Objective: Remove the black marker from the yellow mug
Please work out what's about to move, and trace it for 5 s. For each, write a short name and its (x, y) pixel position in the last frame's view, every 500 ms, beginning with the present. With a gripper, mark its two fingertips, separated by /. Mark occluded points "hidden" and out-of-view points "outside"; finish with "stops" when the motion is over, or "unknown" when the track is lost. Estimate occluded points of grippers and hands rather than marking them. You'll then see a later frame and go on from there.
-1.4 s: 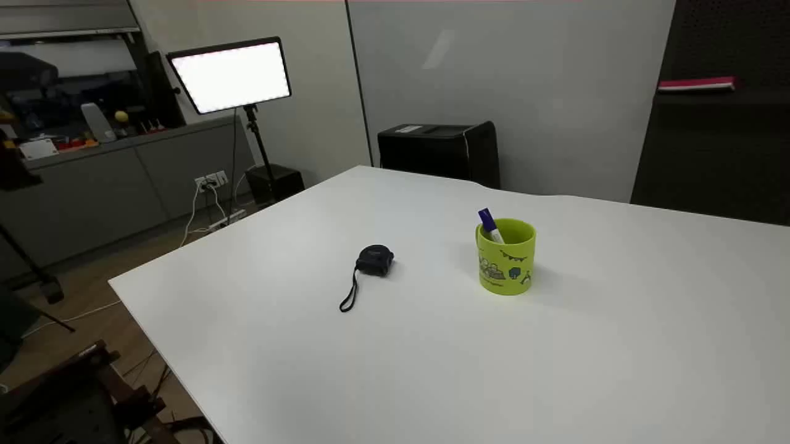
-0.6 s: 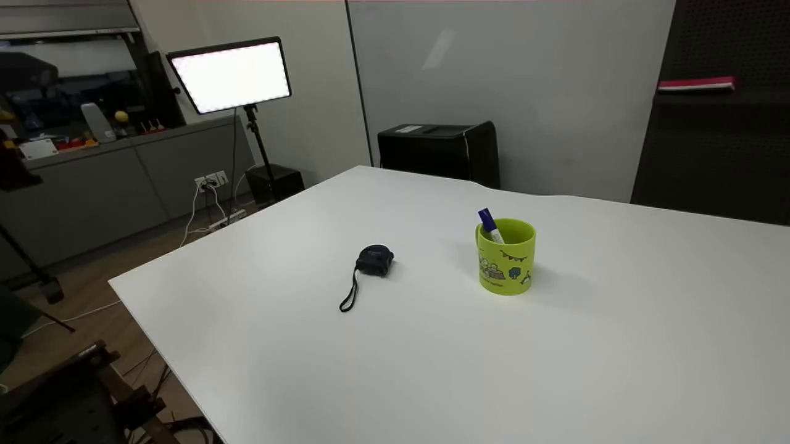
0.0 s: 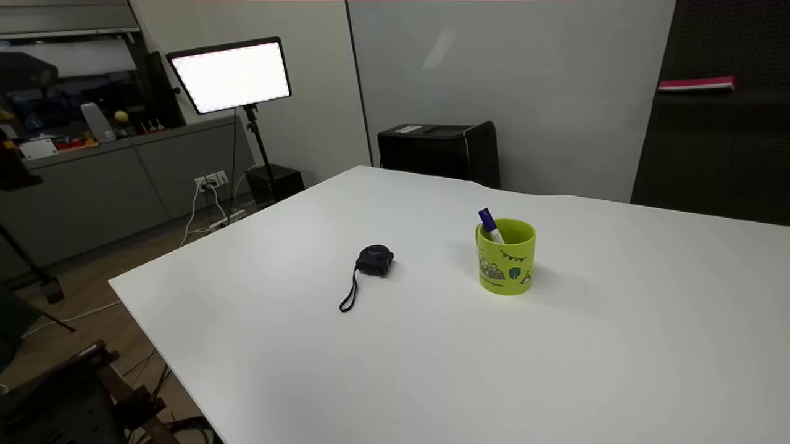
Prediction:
gripper: outside outside outside outside outside outside (453, 35)/(348, 45) (439, 123)/(352, 115) (435, 174)/(358, 159) (448, 206)/(379, 190) (465, 218)/(401, 204)

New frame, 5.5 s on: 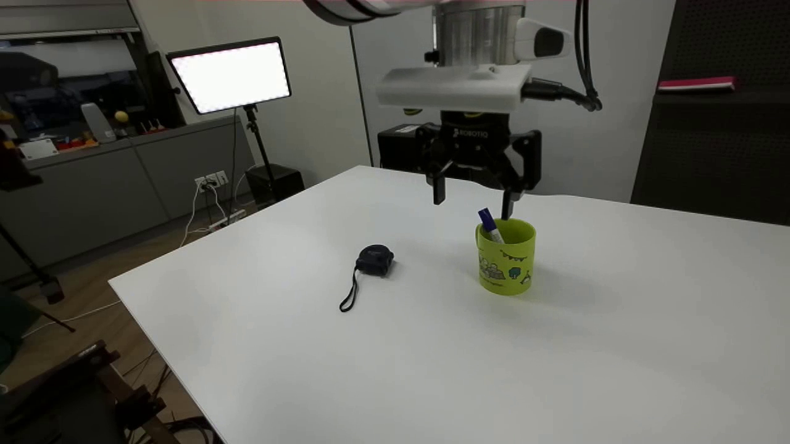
gripper: (504, 216)/(443, 203) (523, 217)/(466, 205) (525, 222)/(471, 211) (533, 227)/(478, 217) (526, 216)/(474, 207) (520, 213)/(469, 204) (523, 214)/(472, 205) (524, 220)/(473, 210) (523, 229)/(477, 220) (510, 231)/(491, 228) (499, 229)/(498, 229)

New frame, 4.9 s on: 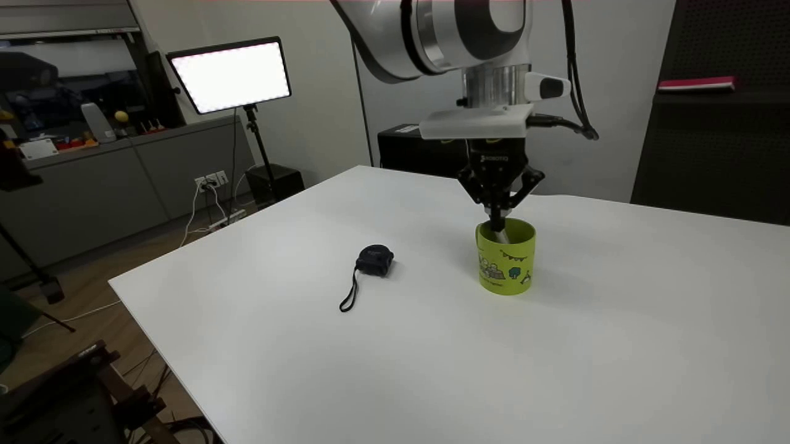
white marker with dark blue cap: (505, 243) (505, 243) (505, 243) (505, 242) (505, 242) (508, 241) (510, 241) (512, 240) (517, 233) (528, 204) (531, 169)
gripper: (499, 229)/(498, 229) (512, 230)/(493, 227) (528, 226)/(481, 219) (523, 220)/(471, 214) (530, 216)/(477, 210) (534, 218)/(483, 213) (523, 223)/(498, 220) (515, 223)/(510, 223) (516, 223)/(511, 223) (535, 182)/(530, 183) (537, 145)/(531, 146)

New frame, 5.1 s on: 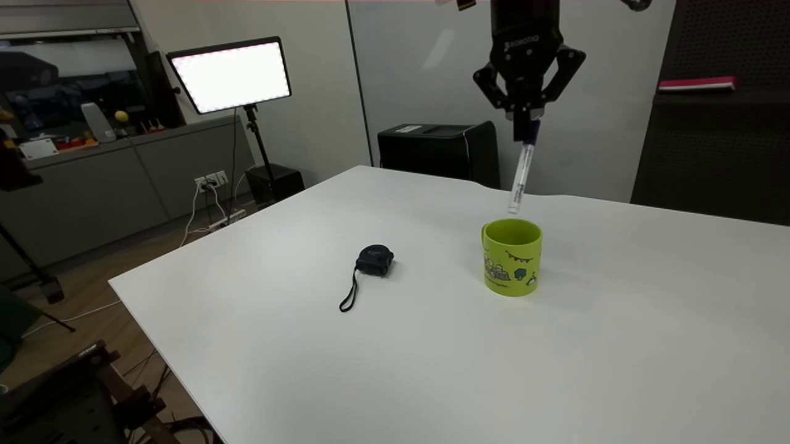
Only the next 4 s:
white marker with dark blue cap: (525, 165) (443, 169) (408, 192) (399, 233) (392, 264) (392, 285) (405, 310) stops
gripper: (528, 140)/(522, 141) (448, 145)/(443, 144) (418, 167)/(414, 166) (413, 210)/(408, 208) (404, 243)/(400, 241) (404, 259)/(398, 256) (426, 254)/(395, 240) (481, 167)/(422, 160) (485, 123)/(420, 123)

